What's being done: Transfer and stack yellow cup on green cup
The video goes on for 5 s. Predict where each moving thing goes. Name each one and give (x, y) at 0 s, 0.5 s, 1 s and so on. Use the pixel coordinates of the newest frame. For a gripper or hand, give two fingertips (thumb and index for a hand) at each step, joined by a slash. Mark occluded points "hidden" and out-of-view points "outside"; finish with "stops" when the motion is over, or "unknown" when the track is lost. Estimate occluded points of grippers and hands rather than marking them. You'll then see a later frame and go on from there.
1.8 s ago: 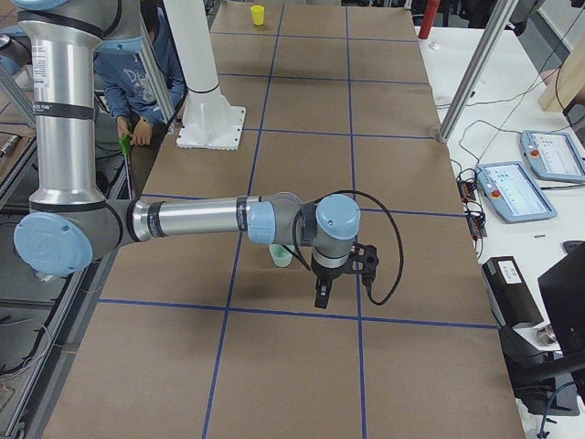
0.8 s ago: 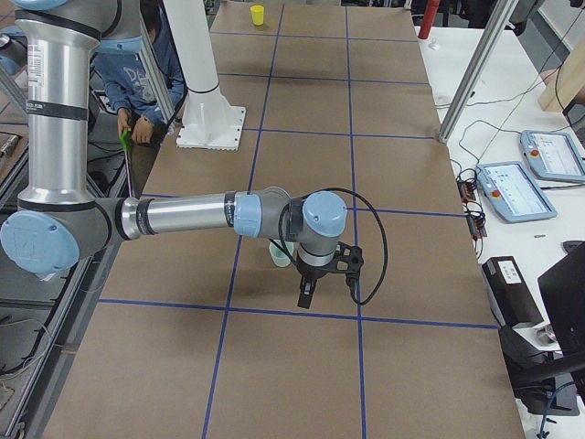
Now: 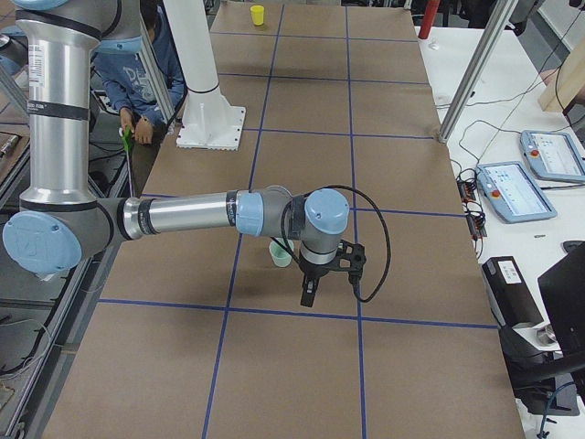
robot's left gripper: outside (303, 4)/(312, 8) (298, 19)/(309, 24) (286, 19)/(300, 24) (273, 18)/(287, 22) (263, 21)/(277, 22) (256, 19)/(271, 17) (252, 20)/(266, 18) (249, 22)/(263, 21) (248, 20)/(263, 20) (249, 17)/(263, 17)
robot's right gripper: (312, 270)/(307, 301) (313, 268)/(308, 299) (313, 261)/(309, 292) (313, 254)/(310, 284) (311, 248)/(309, 278) (306, 245)/(304, 275) (302, 243)/(300, 273) (295, 243)/(293, 272) stops

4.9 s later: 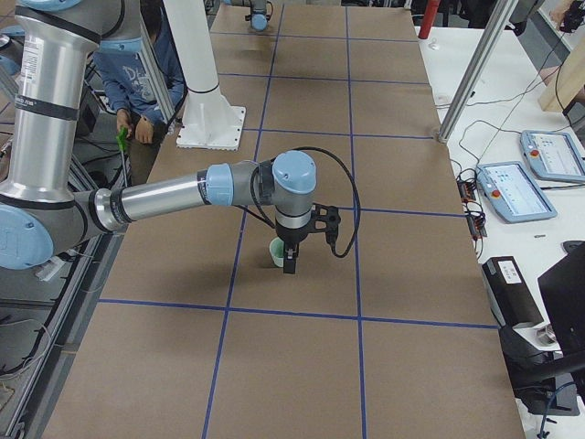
yellow cup: hidden hidden hidden hidden hidden hidden hidden (367, 54) (349, 74) (331, 92) (322, 100)
robot's left gripper: (249, 17)/(263, 17) (252, 10)/(262, 10) outside outside outside/(295, 0) (327, 8)/(335, 15) (363, 27)/(367, 35) (370, 59)/(368, 66) (354, 88)/(345, 94) (334, 106)/(321, 110) (322, 116)/(309, 120)
robot's right gripper: (293, 241)/(290, 270) (292, 239)/(290, 269) (292, 237)/(290, 267) (293, 236)/(291, 265) (298, 231)/(297, 261) (306, 226)/(306, 255) (309, 226)/(310, 255) (314, 224)/(317, 253) (320, 198)/(329, 224) (328, 144)/(332, 169) (326, 118)/(328, 141)

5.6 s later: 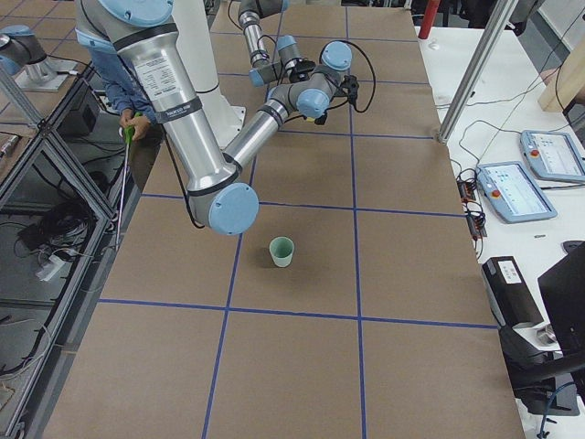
yellow cup: (310, 111) (309, 111) (308, 111) (307, 111) (306, 111) (306, 116) (311, 140) (315, 163) (317, 188) (293, 224) (288, 234)
human hand on the left: (131, 119)/(126, 126) (129, 99)/(124, 102) (127, 79)/(121, 78) (125, 63)/(119, 58) (126, 64)/(120, 59) (127, 65)/(121, 59) (129, 63)/(123, 58) (132, 61)/(126, 56) stops
robot's left gripper: (321, 116)/(307, 120) (321, 117)/(306, 121) (320, 116)/(305, 120) (319, 116)/(304, 120) (316, 117)/(300, 121) (316, 115)/(295, 119) (317, 113)/(296, 117) (324, 108)/(304, 114) (339, 100)/(324, 108) (356, 86)/(346, 94) (358, 83)/(351, 90)
robot's right gripper: (316, 100)/(317, 122) (313, 101)/(314, 122) (312, 103)/(312, 123) (311, 110)/(312, 118) (311, 111)/(311, 116) (313, 118)/(313, 120) (321, 132)/(321, 133) (337, 163)/(337, 164) (315, 195)/(314, 197) (290, 231)/(289, 232) (281, 249)/(280, 251)

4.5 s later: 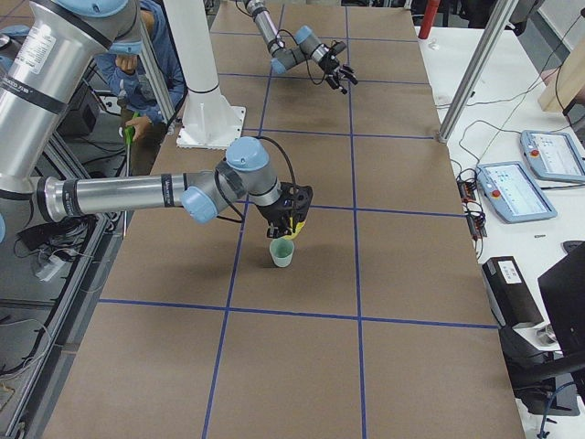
yellow cup: (292, 226) (288, 234) (283, 242) (283, 244) (284, 243) (284, 244) (283, 246) (282, 248) hidden hidden hidden
human hand on the left: (134, 59)/(128, 55) (134, 59)/(127, 55) (133, 59)/(126, 55) (133, 60)/(126, 55) (134, 60)/(127, 56) (136, 60)/(129, 56) (137, 60)/(130, 56) (138, 60)/(130, 56) (135, 71)/(129, 69) (130, 88)/(125, 89) (126, 104)/(122, 109)
robot's left gripper: (356, 85)/(346, 94) (358, 83)/(351, 90) (358, 83)/(350, 90) (358, 83)/(350, 90) (357, 84)/(349, 91) (357, 84)/(349, 91) (357, 84)/(349, 91) (362, 80)/(356, 88) (370, 55)/(366, 66) (364, 16)/(360, 24) outside/(339, 0)
robot's right gripper: (290, 232)/(289, 234) (280, 249)/(280, 251) (276, 250)/(276, 251) (279, 249)/(279, 250) (281, 250)/(281, 251) (283, 251)/(282, 252) (285, 242)/(283, 257) (292, 233)/(288, 260) (305, 242)/(302, 270) (311, 250)/(308, 280) (322, 264)/(320, 295)

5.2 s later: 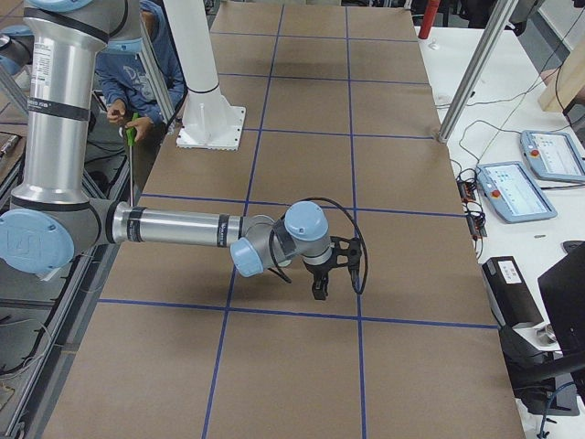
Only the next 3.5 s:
human hand on the left: (123, 112)/(121, 118) (134, 115)/(130, 121) stops
robot's right gripper: (327, 263)/(325, 293) (342, 256)/(342, 286) stops

